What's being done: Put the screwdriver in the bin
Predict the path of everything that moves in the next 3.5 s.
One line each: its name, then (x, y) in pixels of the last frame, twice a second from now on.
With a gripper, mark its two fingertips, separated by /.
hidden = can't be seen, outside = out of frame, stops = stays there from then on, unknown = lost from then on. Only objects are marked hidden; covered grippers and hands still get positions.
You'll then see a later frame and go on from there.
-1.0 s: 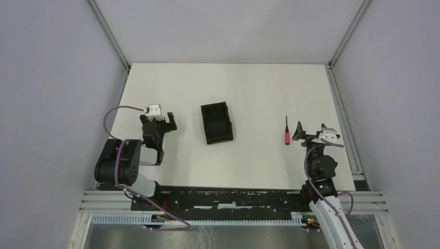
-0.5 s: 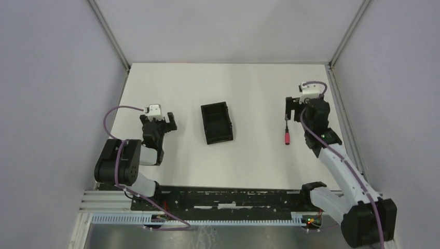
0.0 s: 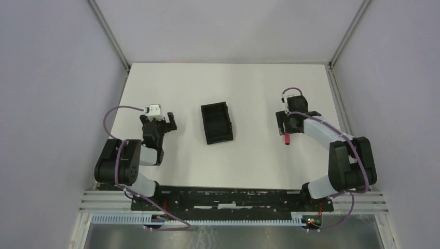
red-handled screwdriver: (287, 131) (287, 124) (283, 102) (218, 108) (219, 121) (218, 126) stops
robot's right gripper: (283, 132)/(298, 129) (288, 131)/(289, 131) (283, 106)/(284, 106) (219, 112)/(220, 111) (218, 123)/(219, 122) (217, 125)/(221, 122) (221, 105)/(239, 93) (275, 121)/(296, 117)

